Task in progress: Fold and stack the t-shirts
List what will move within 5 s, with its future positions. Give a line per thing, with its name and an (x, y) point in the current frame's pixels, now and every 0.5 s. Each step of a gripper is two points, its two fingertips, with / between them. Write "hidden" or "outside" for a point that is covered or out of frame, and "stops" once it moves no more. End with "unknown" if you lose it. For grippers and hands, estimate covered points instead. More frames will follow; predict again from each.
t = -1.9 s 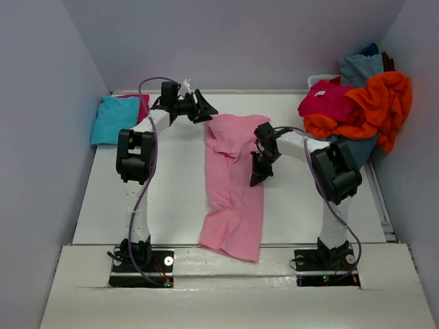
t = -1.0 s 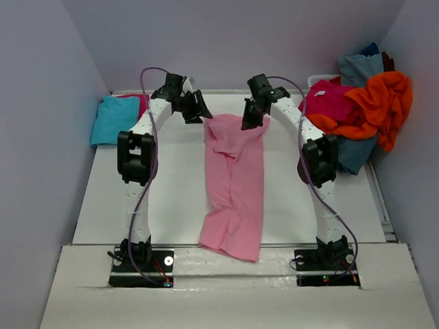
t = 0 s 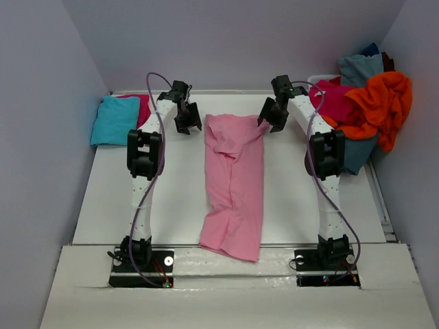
pink t-shirt: (234, 186) (234, 186) (234, 186) (234, 186) (234, 186) (234, 186) (234, 186) (234, 186) (233, 185) (232, 178) (231, 171)
robot's left gripper: (190, 134)/(201, 130) (193, 133)/(204, 129) (193, 132)/(204, 127) (188, 129)/(198, 122) (197, 129)/(205, 122) (204, 127)/(210, 120) (207, 125)/(212, 118) (209, 124)/(214, 119) (211, 122)/(212, 121) (210, 113)/(210, 113) (209, 108)/(209, 108)
robot's right gripper: (259, 126)/(271, 131) (259, 130)/(272, 137) (256, 128)/(269, 135) (257, 129)/(270, 137) (252, 124)/(264, 132) (254, 124)/(265, 134) (256, 120)/(266, 129) (251, 116)/(257, 122) (254, 122)/(255, 123) (256, 114)/(258, 115) (257, 103)/(259, 104)

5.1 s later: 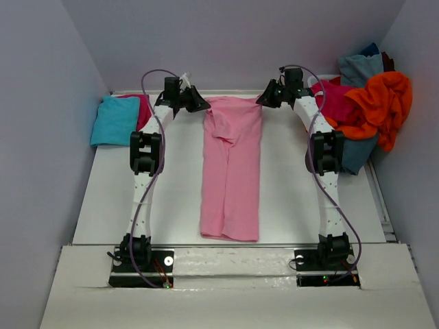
robot's left gripper: (208, 106)/(209, 106) (202, 105)/(210, 101) (196, 122)/(205, 117) (194, 157)/(205, 151) (189, 183)/(200, 176) (194, 202)/(204, 195) (197, 211)/(206, 203) (199, 222)/(207, 214) (197, 231)/(206, 222) (199, 234)/(207, 225) (201, 233)/(206, 228)
robot's right gripper: (257, 102)/(259, 103) (255, 100)/(264, 104) (258, 122)/(269, 128) (246, 170)/(258, 175) (255, 187)/(266, 193) (256, 214)/(266, 222) (246, 227)/(255, 236) (244, 229)/(251, 238) (245, 230)/(253, 239) (246, 232)/(249, 237) (247, 234)/(250, 238)

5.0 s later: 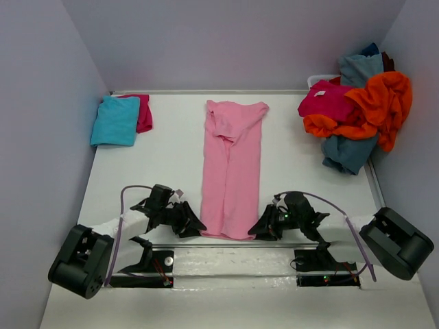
pink t-shirt: (232, 170) (232, 170) (232, 170) (232, 170) (232, 169) (233, 168) (233, 161) (233, 153) (233, 149) (233, 145) (233, 145)
robot's left gripper: (201, 233)/(206, 228) (203, 230)/(204, 230) (204, 230)/(205, 230) (204, 230)/(205, 230) (205, 229)/(205, 229) (208, 220)/(208, 220) (211, 208)/(211, 208) (214, 194)/(214, 194) (217, 168)/(217, 168) (218, 146)/(218, 146) (220, 147)/(220, 147)
robot's right gripper: (247, 234)/(250, 238) (249, 235)/(252, 239) (250, 236)/(251, 238) (250, 237)/(250, 237) (252, 238)/(253, 238) (254, 239)/(255, 239) (248, 223)/(248, 223) (250, 193)/(250, 193) (253, 169)/(253, 169) (247, 151)/(248, 151) (249, 150)/(249, 150)

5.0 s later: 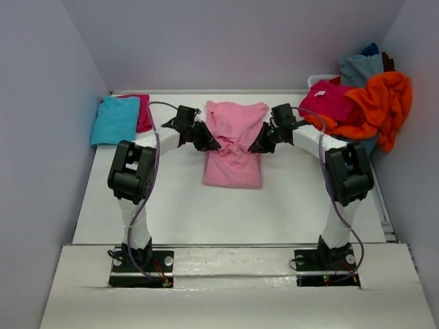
robot's left gripper: (220, 147)/(220, 146) (215, 143)/(216, 143) (214, 140)/(215, 140) (211, 139)/(216, 136) (209, 140)/(217, 133) (219, 141)/(227, 135) (227, 146)/(235, 141) (221, 140)/(229, 135) (212, 141)/(220, 137) (207, 141)/(215, 136) (205, 151)/(214, 146)
robot's right gripper: (249, 150)/(249, 150) (250, 148)/(251, 148) (252, 145)/(252, 146) (251, 145)/(252, 146) (248, 137)/(258, 145) (247, 140)/(257, 147) (244, 143)/(252, 150) (246, 144)/(254, 151) (248, 143)/(256, 149) (252, 138)/(261, 145) (252, 146)/(260, 153)

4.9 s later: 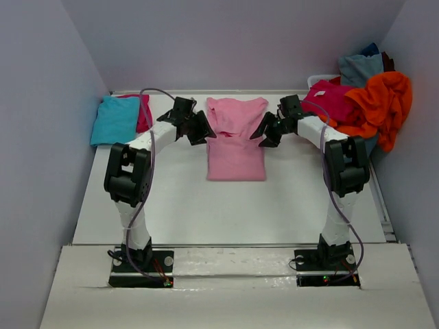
pink t-shirt: (236, 139) (236, 139) (236, 139) (236, 139) (236, 139) (236, 139) (236, 139) (236, 139) (236, 139) (236, 139) (237, 149)
robot's left gripper: (207, 142)/(216, 137) (200, 171)/(211, 164) (202, 175)/(213, 167) (208, 174)/(218, 166) (209, 178)/(218, 170) (206, 181)/(215, 172) (209, 180)/(217, 172) (210, 179)/(215, 175) (212, 178)/(212, 178) (213, 178)/(213, 178) (213, 189)/(213, 189)
robot's right gripper: (250, 139)/(258, 146) (258, 160)/(267, 167) (259, 175)/(270, 184) (258, 174)/(268, 185) (253, 170)/(259, 181) (253, 170)/(259, 181) (254, 171)/(260, 181) (256, 174)/(259, 180) (258, 177)/(260, 179) (261, 176)/(261, 176) (261, 182)/(261, 182)

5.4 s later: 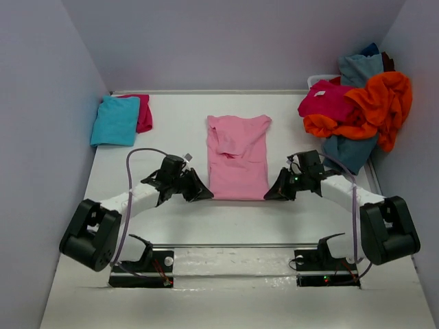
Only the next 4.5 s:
pink t-shirt: (238, 158) (237, 166) (237, 168) (238, 165) (238, 156) (238, 148) (238, 140) (238, 136) (240, 137) (241, 138)
robot's left gripper: (212, 194)/(212, 194) (209, 201)/(209, 201) (209, 203)/(209, 203) (210, 199)/(210, 199) (217, 164)/(217, 164) (216, 131)/(216, 131) (214, 115)/(214, 115) (218, 111)/(218, 111) (214, 138)/(214, 138) (215, 174)/(215, 174)
robot's right gripper: (264, 198)/(264, 198) (267, 208)/(267, 208) (267, 209)/(268, 209) (268, 207)/(268, 207) (266, 167)/(267, 168) (262, 136)/(262, 136) (260, 126)/(260, 126) (260, 119)/(260, 119) (266, 134)/(266, 134) (273, 175)/(274, 175)

